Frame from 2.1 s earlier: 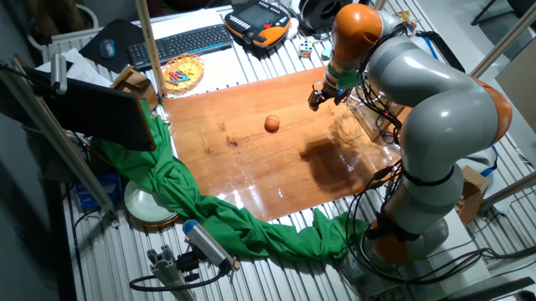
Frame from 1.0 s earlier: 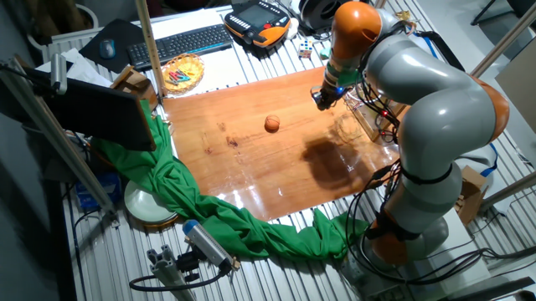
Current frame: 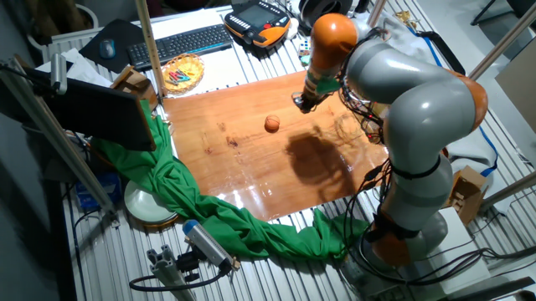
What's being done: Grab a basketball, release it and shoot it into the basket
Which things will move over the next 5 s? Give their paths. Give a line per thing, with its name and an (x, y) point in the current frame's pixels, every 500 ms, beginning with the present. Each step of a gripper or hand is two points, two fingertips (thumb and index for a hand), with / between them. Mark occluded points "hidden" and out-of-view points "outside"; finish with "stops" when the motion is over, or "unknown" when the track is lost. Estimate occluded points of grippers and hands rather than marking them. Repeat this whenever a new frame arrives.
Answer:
gripper: (304, 111)/(304, 111) (299, 114)/(299, 114) (295, 115)/(295, 115) (291, 116)/(291, 116) (288, 117)/(288, 117) (288, 117)/(289, 117) (288, 117)/(288, 117) (280, 116)/(287, 115) (270, 117)/(285, 114) (265, 118)/(285, 114) (263, 119)/(282, 115)

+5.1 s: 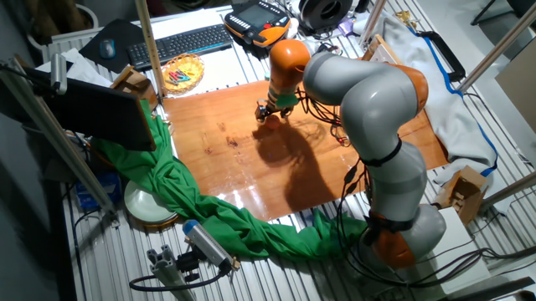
small orange basketball: (272, 124) (272, 124) (272, 124) (272, 124) (273, 123) (274, 121) (280, 115) (288, 109) (298, 105) (302, 103) (303, 103)
gripper: (262, 119)/(282, 115) (261, 120)/(280, 116) (261, 122)/(280, 118) (261, 124)/(280, 120) (264, 124)/(277, 121) (266, 122)/(278, 119) (272, 116)/(284, 113) (281, 110)/(294, 108) (290, 105)/(303, 104) (296, 104)/(309, 102) (296, 104)/(309, 103)

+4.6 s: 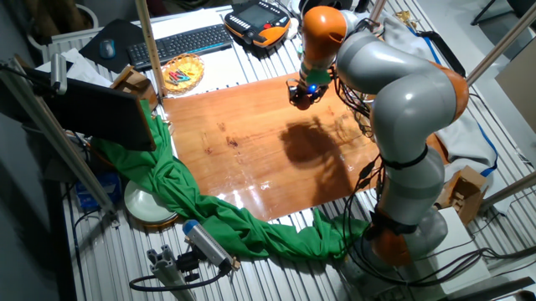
small orange basketball: (303, 103) (303, 103) (305, 102) (308, 100) (319, 95) (330, 89) (339, 85) (345, 84) (350, 82) stops
gripper: (296, 104)/(309, 102) (296, 104)/(309, 102) (295, 103)/(309, 103) (300, 101)/(314, 101) (312, 95)/(326, 94) (323, 90)/(337, 89) (332, 86)/(346, 86) (337, 85)/(351, 85) (342, 83)/(356, 83) stops

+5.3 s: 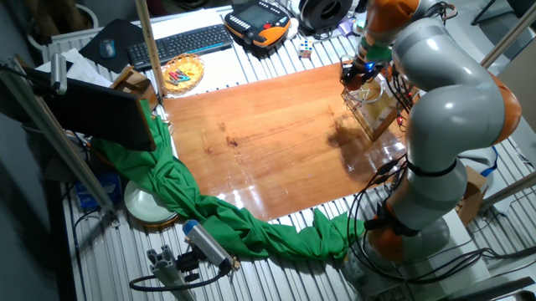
small orange basketball: (354, 82) (360, 79) (363, 78) (364, 79) (365, 79) (363, 86) (361, 96) (353, 112) (315, 139) (250, 167) (206, 186)
gripper: (345, 84)/(360, 83) (352, 81)/(366, 80) (354, 80)/(369, 79) (356, 81)/(370, 79) (356, 81)/(371, 80) (353, 80)/(376, 78) (353, 81)/(375, 79) (349, 82)/(370, 82) (344, 88)/(360, 88) (345, 89)/(357, 89) (350, 89)/(351, 89)

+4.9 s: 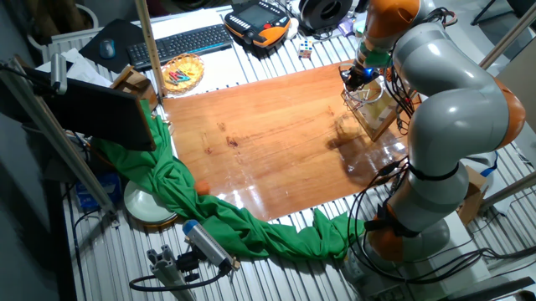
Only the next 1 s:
small orange basketball: (201, 187) (228, 183) (249, 179)
human hand: outside (191, 1)/(188, 4) (194, 18)/(193, 26)

